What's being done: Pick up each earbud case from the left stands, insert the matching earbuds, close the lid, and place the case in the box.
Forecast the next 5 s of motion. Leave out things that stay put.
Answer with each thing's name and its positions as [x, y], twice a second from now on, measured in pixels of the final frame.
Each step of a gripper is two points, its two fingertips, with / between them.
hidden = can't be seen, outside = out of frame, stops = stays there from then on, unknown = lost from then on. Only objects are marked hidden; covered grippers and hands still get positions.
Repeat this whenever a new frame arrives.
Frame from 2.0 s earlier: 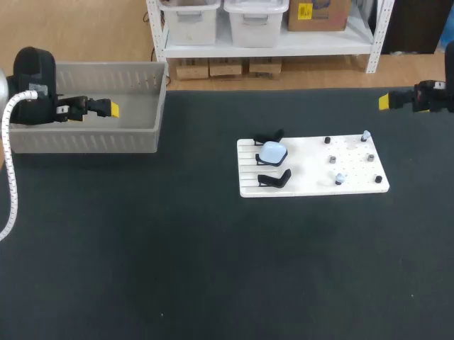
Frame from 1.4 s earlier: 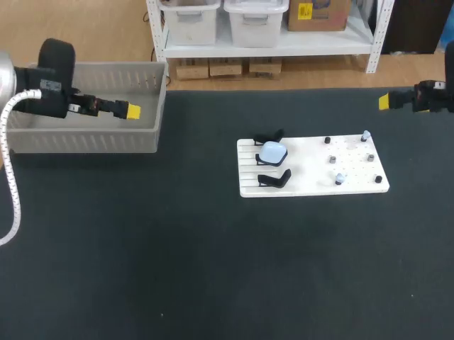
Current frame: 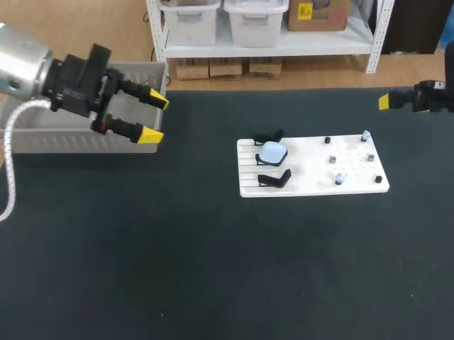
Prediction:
robot's left gripper: [165, 105]/[159, 135] [190, 110]/[183, 138] [195, 117]/[188, 143] [219, 130]/[214, 157] [239, 135]/[235, 160] [248, 139]/[247, 161] [255, 146]/[255, 159] [260, 148]/[261, 162] [264, 145]/[264, 160] [268, 148]/[268, 160] [270, 148]/[270, 160]

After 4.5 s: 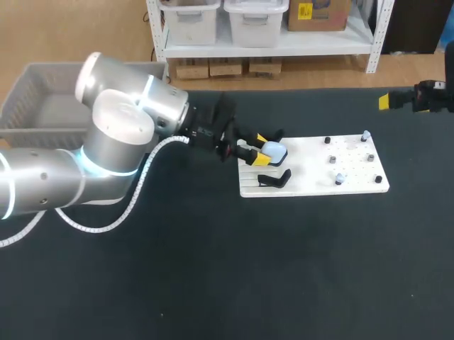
light blue earbud case: [272, 152] [273, 152] [273, 152] [273, 143] [270, 135] [264, 133] stops
robot's left gripper: [268, 148]/[268, 160] [270, 148]/[270, 160] [270, 149]/[270, 160] [271, 150]/[271, 156] [269, 129]/[269, 137] [263, 132]/[263, 140] [266, 136]/[265, 144] stops
robot's right gripper: [381, 105]/[413, 108] [381, 105]/[413, 108] [381, 105]/[413, 108] [381, 105]/[413, 108] [381, 105]/[413, 108] [381, 105]/[413, 108] [381, 105]/[413, 108] [373, 104]/[404, 103] [332, 128]/[363, 121] [290, 142]/[321, 132] [273, 148]/[304, 138]

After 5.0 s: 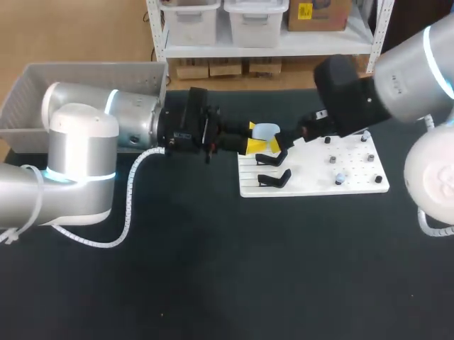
robot's right gripper: [273, 148]/[304, 138] [265, 148]/[296, 138] [266, 145]/[298, 138] [270, 143]/[302, 136] [270, 142]/[302, 136] [270, 136]/[302, 131] [281, 114]/[313, 105] [317, 109]/[351, 97] [341, 114]/[375, 96] [353, 129]/[386, 110] [352, 129]/[385, 111]

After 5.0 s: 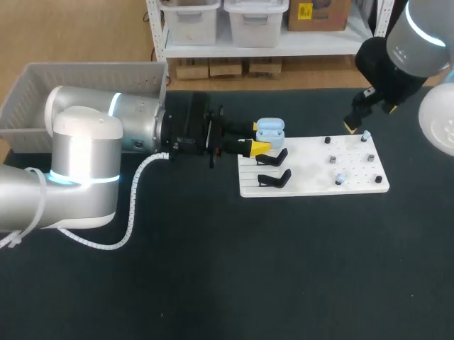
light blue earbud: [366, 135] [366, 135] [366, 135] [366, 135] [366, 135] [366, 135] [366, 135] [367, 135] [368, 135] [370, 131] [373, 124]
robot's right gripper: [352, 129]/[385, 111] [355, 133]/[388, 113] [355, 143]/[384, 120] [363, 137]/[378, 126] [364, 137]/[376, 130] [362, 137]/[375, 131] [362, 136]/[374, 131] [363, 137]/[373, 133] [363, 138]/[373, 134] [365, 137]/[372, 134] [373, 130]/[380, 127]

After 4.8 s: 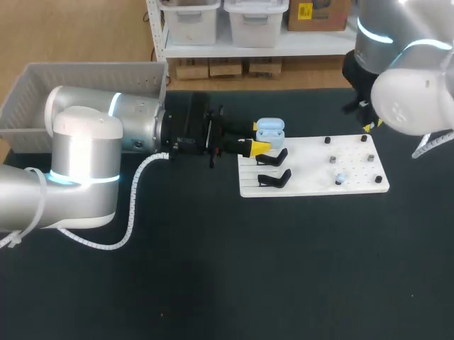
light blue earbud case: [270, 133] [270, 133] [270, 133] [270, 133] [270, 133] [270, 133] [270, 133] [271, 134] [274, 136] [277, 138] [280, 140]
light blue earbud: [372, 125] [375, 122] [367, 121] [356, 119] [345, 117] [338, 119] [309, 124] [299, 124] [295, 127] [292, 130] [286, 131]
robot's left gripper: [270, 136]/[270, 145] [270, 136]/[270, 145] [270, 136]/[270, 145] [270, 136]/[270, 145] [270, 136]/[270, 145] [270, 136]/[270, 145] [270, 136]/[270, 145] [270, 136]/[270, 145] [271, 137]/[271, 147] [276, 140]/[276, 150] [280, 141]/[279, 151]
robot's right gripper: [368, 128]/[374, 125] [372, 126]/[379, 123] [371, 125]/[378, 122] [353, 121]/[362, 120] [338, 117]/[347, 118] [337, 118]/[346, 119] [308, 125]/[317, 127] [298, 124]/[307, 127] [298, 125]/[307, 128] [293, 125]/[302, 128] [285, 131]/[293, 135]

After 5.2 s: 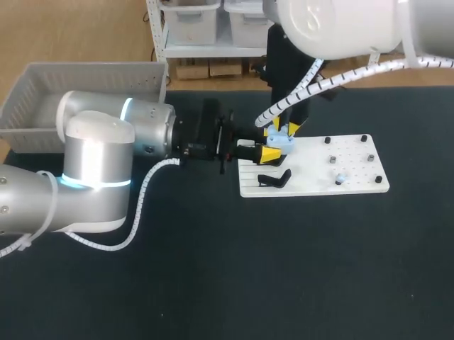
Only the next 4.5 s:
robot's right gripper: [284, 131]/[291, 135] [283, 131]/[291, 135] [282, 133]/[289, 136] [283, 133]/[289, 137] [282, 135]/[289, 139] [284, 134]/[291, 138] [279, 132]/[292, 140] [279, 119]/[326, 137] [335, 134]/[366, 141] [339, 157]/[367, 164]

